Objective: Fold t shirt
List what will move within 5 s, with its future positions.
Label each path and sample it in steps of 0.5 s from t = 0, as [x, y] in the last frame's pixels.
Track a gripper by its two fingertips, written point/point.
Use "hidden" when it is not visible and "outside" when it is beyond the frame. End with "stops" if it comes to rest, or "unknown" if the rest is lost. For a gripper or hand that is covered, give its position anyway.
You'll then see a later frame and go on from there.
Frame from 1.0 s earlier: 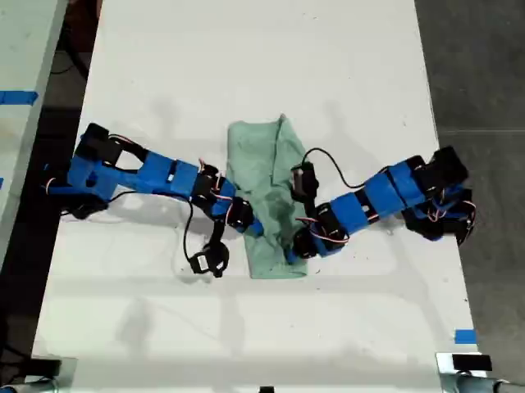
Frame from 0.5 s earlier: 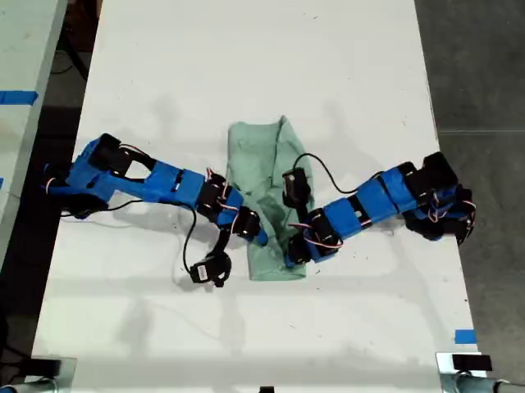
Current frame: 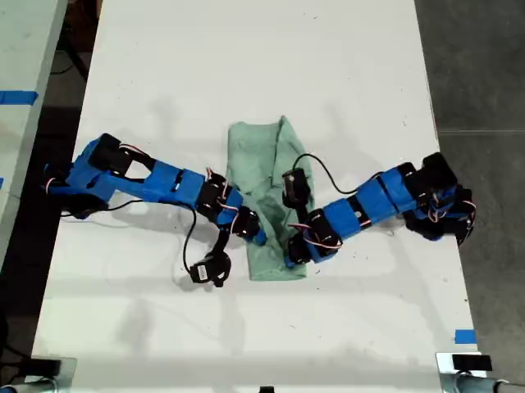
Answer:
green t-shirt: [269, 198] [269, 198] [269, 198] [269, 198] [268, 186] [267, 174] [266, 160] [265, 141] [271, 140] stops
robot's left gripper: [258, 241]/[264, 243] [250, 243]/[259, 246] [247, 244]/[256, 247] [250, 247]/[253, 248] [254, 245]/[254, 245] [255, 199]/[255, 199] [242, 141]/[242, 141] [231, 111]/[237, 110] [225, 110]/[234, 108] [213, 92]/[221, 90] [175, 145]/[179, 143]
robot's right gripper: [303, 256]/[291, 259] [304, 257]/[292, 260] [304, 257]/[292, 260] [304, 257]/[292, 260] [290, 260]/[289, 260] [274, 207]/[273, 207] [285, 143]/[284, 143] [303, 105]/[301, 105] [316, 100]/[290, 95] [343, 121]/[315, 117] [371, 171]/[359, 167]

